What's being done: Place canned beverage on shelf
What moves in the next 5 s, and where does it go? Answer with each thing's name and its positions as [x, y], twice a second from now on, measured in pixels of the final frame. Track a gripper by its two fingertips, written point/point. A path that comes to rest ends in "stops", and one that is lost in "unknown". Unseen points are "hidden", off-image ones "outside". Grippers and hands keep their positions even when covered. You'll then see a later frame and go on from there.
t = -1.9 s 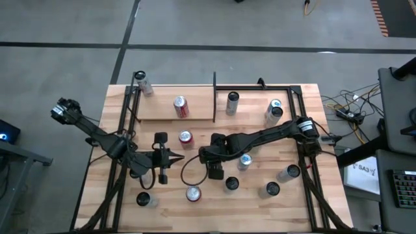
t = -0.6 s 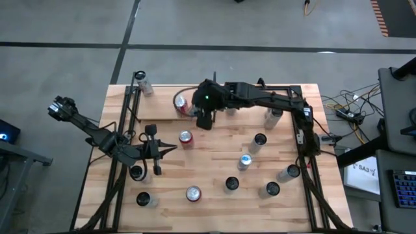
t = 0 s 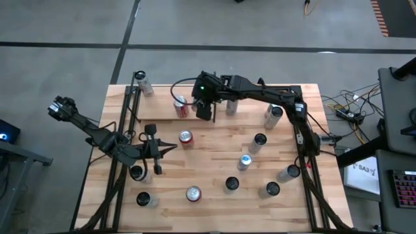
robot's left gripper: [177, 145]/[177, 145] [177, 145]/[177, 145] [177, 145]/[177, 145] [177, 145]/[177, 145] [177, 145]/[177, 145] [175, 136]/[175, 136] [168, 131]/[168, 131] stops
robot's right gripper: [198, 104]/[201, 95] [201, 106]/[204, 97] [201, 109]/[203, 99] [200, 109]/[203, 97] [196, 101]/[199, 89] [196, 112]/[198, 103] [199, 114]/[199, 113] [202, 104]/[202, 104] [204, 112]/[204, 111] [204, 106]/[204, 105] [204, 105]/[204, 105]

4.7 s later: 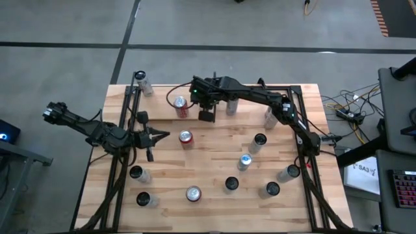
slim blue and silver can: [203, 103] [203, 102] [203, 101] [203, 99] [203, 98] hidden [203, 96] [203, 94] hidden [203, 94] [203, 94]
robot's right gripper: [203, 103]/[203, 103] [204, 103]/[204, 103] [203, 101]/[203, 101] [202, 101]/[202, 100] [201, 97]/[201, 97] [200, 94]/[200, 93] [202, 99]/[202, 99] [200, 91]/[200, 91] [193, 109]/[193, 109] [190, 127]/[190, 127] [192, 138]/[192, 138]

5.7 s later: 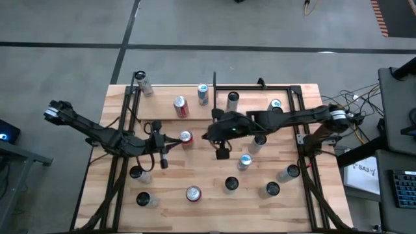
robot's left gripper: [183, 141]/[183, 141] [183, 142]/[183, 142] [187, 145]/[187, 145] [186, 145]/[187, 147] [187, 142]/[189, 152] [187, 140]/[189, 152] [193, 142]/[195, 154] [186, 135]/[190, 146] [184, 128]/[190, 138] [187, 133]/[191, 144] [187, 129]/[191, 140]
robot's right gripper: [202, 137]/[202, 137] [206, 136]/[206, 136] [208, 138]/[208, 138] [207, 138]/[207, 138] [207, 137]/[207, 136] [207, 137]/[207, 137] [207, 137]/[207, 137] [207, 134]/[207, 134] [207, 136]/[207, 136] [213, 132]/[213, 132] [214, 134]/[214, 134]

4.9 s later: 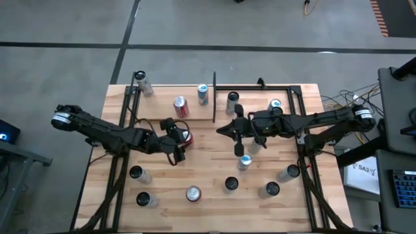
red soda can: [187, 140] [187, 140] [187, 140] [187, 140] [187, 140] [187, 140] [187, 140] [187, 140] [187, 140] [181, 133] [173, 124]
robot's left gripper: [187, 131]/[191, 142] [187, 129]/[191, 140] [187, 127]/[191, 138] [187, 130]/[190, 141] [186, 128]/[190, 142] [185, 127]/[191, 142] [184, 129]/[190, 143] [184, 130]/[191, 144] [185, 131]/[190, 142] [181, 125]/[186, 136] [156, 109]/[166, 116]

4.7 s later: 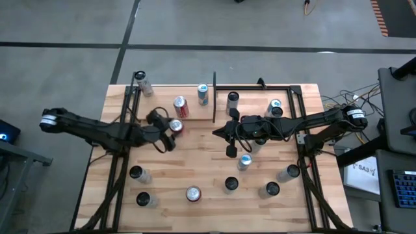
red soda can: [177, 129] [170, 121] [164, 113] [159, 107] [161, 107] stops
robot's left gripper: [174, 118]/[180, 128] [152, 104]/[162, 110] [151, 101]/[162, 106] [153, 101]/[163, 104] [154, 100]/[167, 104] [152, 96]/[166, 101] [146, 90]/[160, 97] [156, 99]/[158, 101] [158, 99]/[158, 99] stops

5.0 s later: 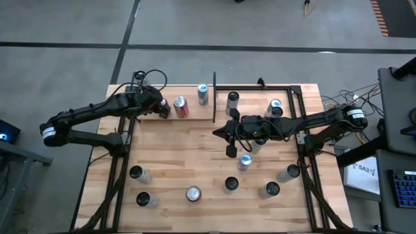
robot's left gripper: [159, 102]/[159, 102] [158, 103]/[158, 103] [160, 106]/[160, 106] [161, 105]/[161, 105] [160, 106]/[160, 106] [163, 107]/[163, 107] [160, 105]/[160, 105] [149, 109]/[149, 109] [154, 109]/[154, 109] [155, 107]/[155, 107] [160, 105]/[160, 105]

